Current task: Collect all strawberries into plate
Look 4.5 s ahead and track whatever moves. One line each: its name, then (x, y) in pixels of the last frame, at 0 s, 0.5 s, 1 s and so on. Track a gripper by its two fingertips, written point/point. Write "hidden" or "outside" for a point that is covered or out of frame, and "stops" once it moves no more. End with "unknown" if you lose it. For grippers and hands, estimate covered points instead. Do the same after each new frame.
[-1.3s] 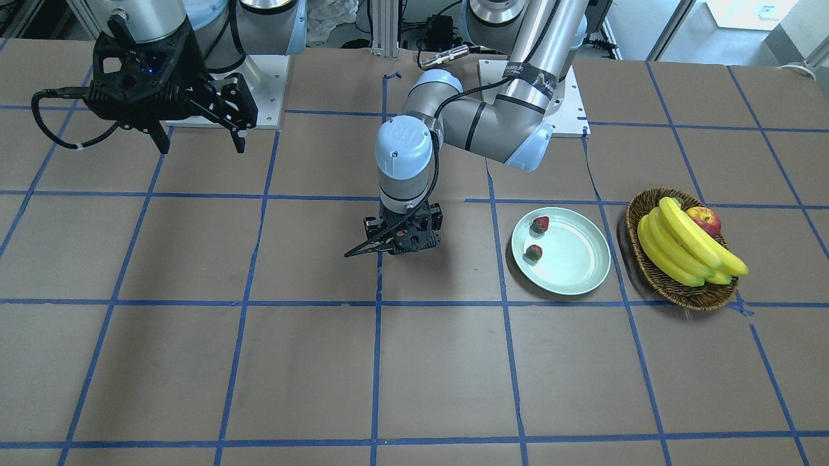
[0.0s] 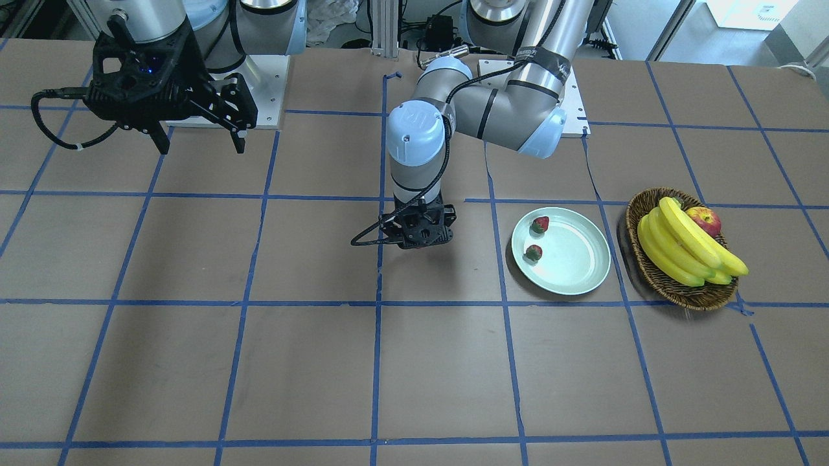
robot's left gripper: (431, 240)/(414, 243) (515, 242)/(497, 243) (568, 234)/(550, 234) (583, 236)/(538, 236) (547, 215)/(493, 215) (580, 195)/(519, 192) (594, 178)/(530, 174) (584, 170)/(522, 166) (580, 163)/(519, 159) (580, 163)/(519, 159)

